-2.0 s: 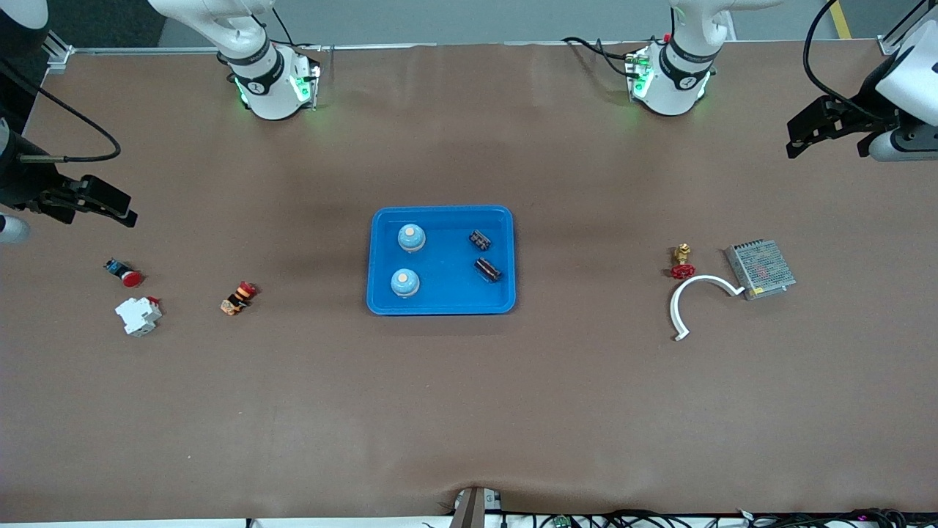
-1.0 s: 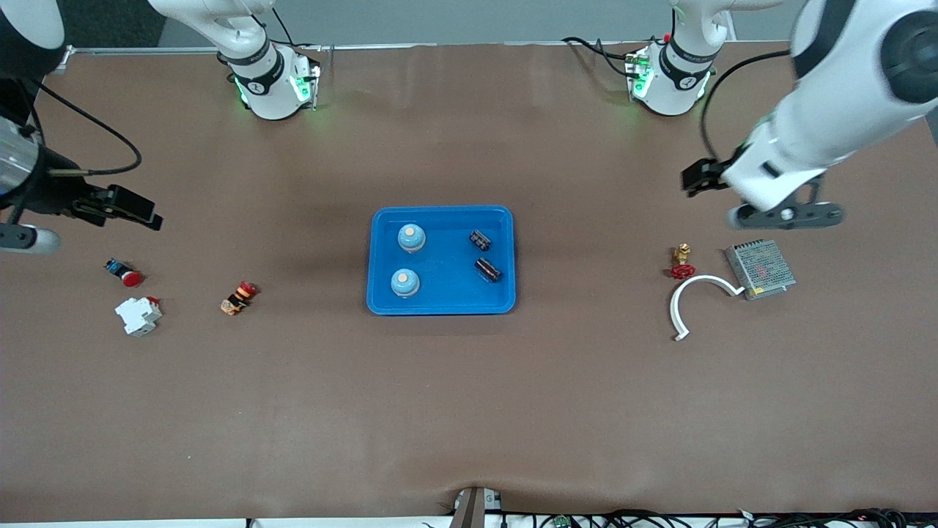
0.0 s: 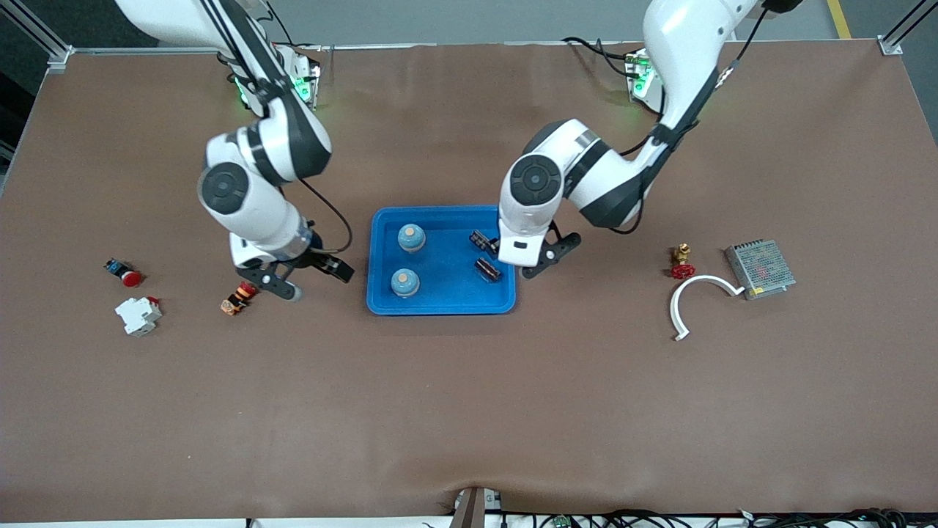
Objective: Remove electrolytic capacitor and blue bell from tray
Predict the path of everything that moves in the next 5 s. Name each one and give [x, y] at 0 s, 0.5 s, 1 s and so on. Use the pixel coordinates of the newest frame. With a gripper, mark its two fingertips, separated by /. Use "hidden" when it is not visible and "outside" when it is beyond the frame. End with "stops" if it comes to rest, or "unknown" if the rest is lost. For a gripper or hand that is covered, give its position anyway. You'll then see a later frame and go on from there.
blue bell: [405, 282] [405, 282] [405, 282] [405, 282] [405, 282] [405, 282] [385, 273] [350, 262] [316, 246] [283, 240] [267, 234]
small black electrolytic capacitor: [479, 239] hidden hidden hidden hidden hidden hidden [588, 273] [605, 278] [617, 289] [629, 300]
robot's left gripper: [500, 251]/[530, 230] [474, 246]/[495, 228] [471, 241]/[486, 228] [474, 240]/[484, 232] [475, 242]/[485, 234] [478, 248]/[488, 240] [536, 261]/[547, 252] [602, 268]/[614, 260] [609, 269]/[620, 261] [615, 285]/[626, 277] [636, 297]/[646, 289]
robot's right gripper: [313, 262]/[348, 279] [363, 268]/[394, 288] [389, 271]/[419, 290] [397, 271]/[427, 290] [397, 275]/[422, 290] [397, 271]/[418, 284] [371, 260]/[394, 272] [337, 254]/[363, 262] [304, 238]/[329, 242] [275, 236]/[299, 238] [252, 231]/[275, 232]

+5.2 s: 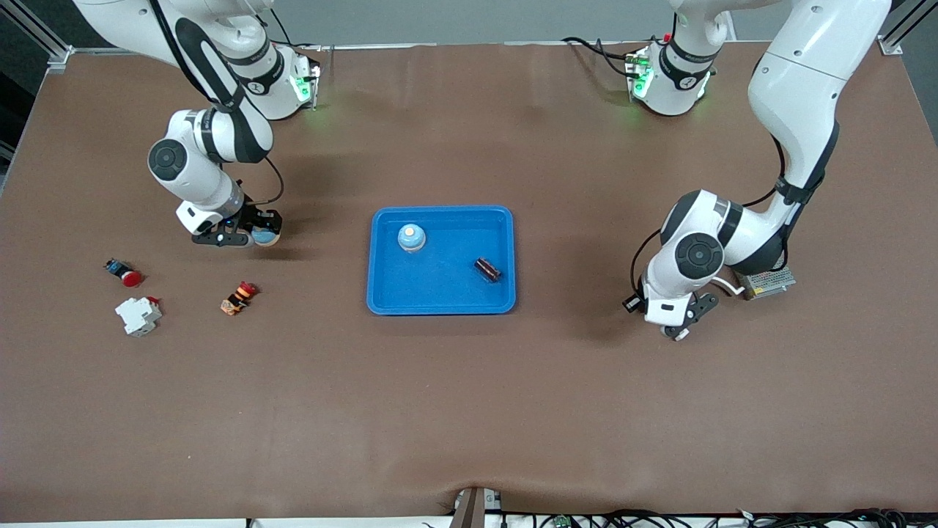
blue bell: [264, 232] [268, 231] [294, 232] [306, 233] stops
dark brown electrolytic capacitor: [488, 270] [488, 270] [488, 270] [487, 270] [486, 272] [497, 280] [509, 289] [598, 310] [671, 321] [708, 322] [723, 321]
robot's left gripper: [635, 301]/[646, 292] [610, 317]/[639, 293] [532, 296]/[557, 269] [480, 273]/[502, 245] [477, 276]/[493, 254] [478, 276]/[485, 266] [513, 296]/[521, 286] [602, 313]/[610, 303] [665, 322]/[676, 314] [700, 324]/[712, 317] [713, 321]/[725, 316]
robot's right gripper: [253, 230]/[276, 231] [250, 226]/[280, 227] [289, 222]/[323, 227] [322, 217]/[356, 224] [340, 218]/[373, 228] [380, 217]/[413, 230] [393, 222]/[426, 236] [397, 227]/[429, 240] [408, 230]/[429, 240] [417, 230]/[426, 235] [416, 230]/[429, 237]

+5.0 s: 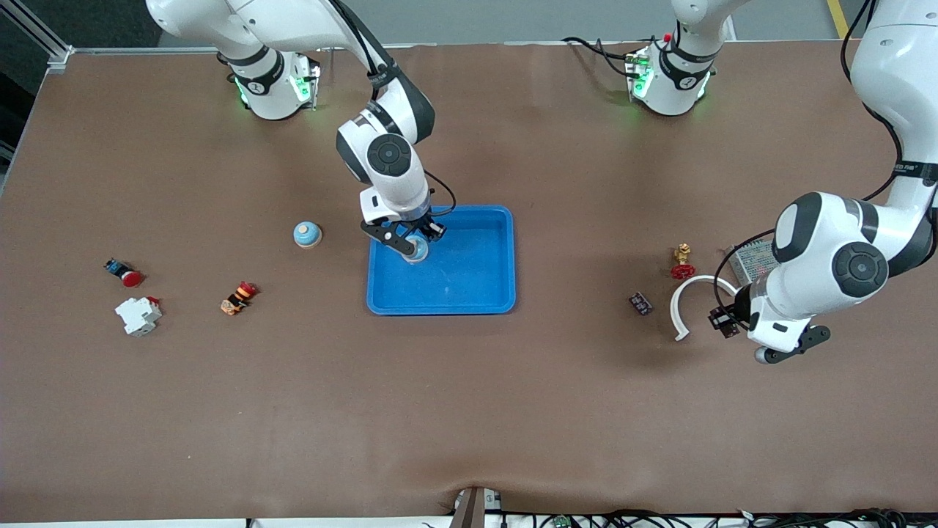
blue bell: [415, 248] [410, 251] [409, 253] [413, 252] [413, 253] [413, 254] [378, 264] [336, 276] [328, 290] [341, 291] [347, 290]
dark brown electrolytic capacitor: [724, 321] [735, 311] [740, 306] [734, 306] [728, 310] [722, 313] stops
robot's left gripper: [714, 321]/[725, 316] [723, 309]/[735, 305] [733, 303]/[744, 299] [725, 306]/[736, 302] [716, 310]/[727, 307] [715, 312]/[730, 307] [718, 327]/[756, 316] [734, 333]/[780, 322] [730, 324]/[780, 314] [724, 307]/[777, 298] [716, 297]/[770, 289]
robot's right gripper: [415, 230]/[430, 238] [388, 240]/[420, 258] [395, 248]/[426, 264] [402, 243]/[433, 258] [402, 244]/[432, 258] [406, 247]/[428, 258] [388, 244]/[412, 256] [323, 271]/[349, 280] [317, 288]/[342, 296] [332, 288]/[356, 296] [337, 288]/[363, 297]

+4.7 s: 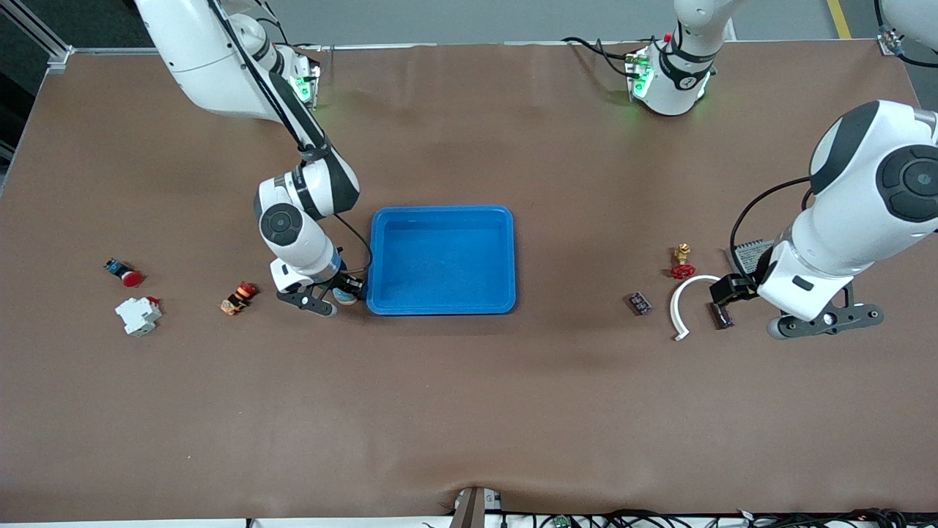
robot's left gripper: [722, 302]/[776, 294] [715, 295]/[769, 287] [712, 292]/[767, 284] [709, 291]/[763, 281] [707, 291]/[762, 281] [707, 291]/[762, 281] [707, 291]/[762, 281] [707, 291]/[762, 281] [707, 291]/[762, 281] [706, 290]/[761, 281] [699, 284]/[754, 274]
robot's right gripper: [335, 288]/[359, 296] [335, 287]/[367, 298] [335, 288]/[368, 298] [315, 269]/[353, 281] [267, 288]/[307, 296] [209, 290]/[253, 298] [157, 278]/[204, 282] [104, 260]/[153, 264] [87, 246]/[140, 249] [76, 226]/[132, 230] [47, 212]/[104, 218]

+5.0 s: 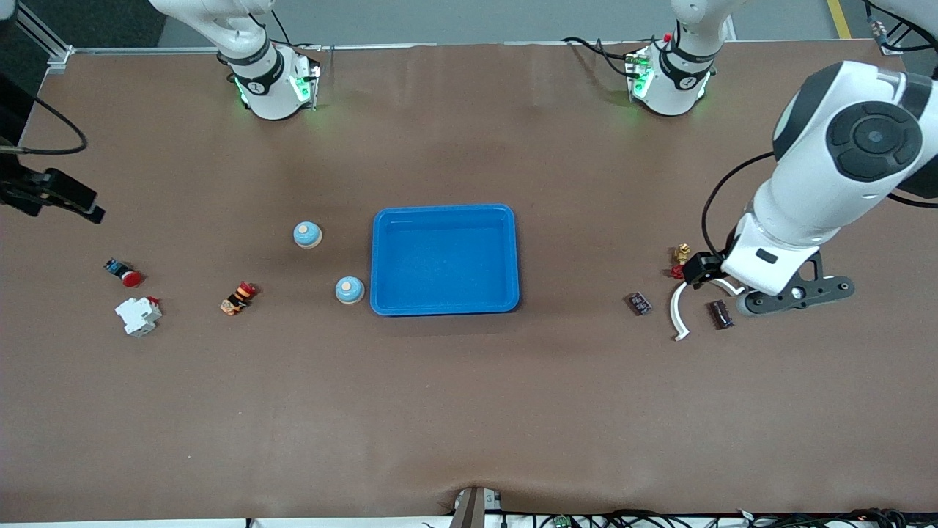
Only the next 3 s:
robot's left gripper: [697, 284]/[753, 273] [707, 265]/[763, 248] [743, 236]/[800, 221] [775, 191]/[834, 184] [781, 174]/[842, 169] [786, 173]/[848, 167] [788, 173]/[850, 167]
robot's right gripper: [43, 212]/[101, 218] [13, 202]/[73, 209] [10, 190]/[72, 197] [16, 178]/[78, 185] stops

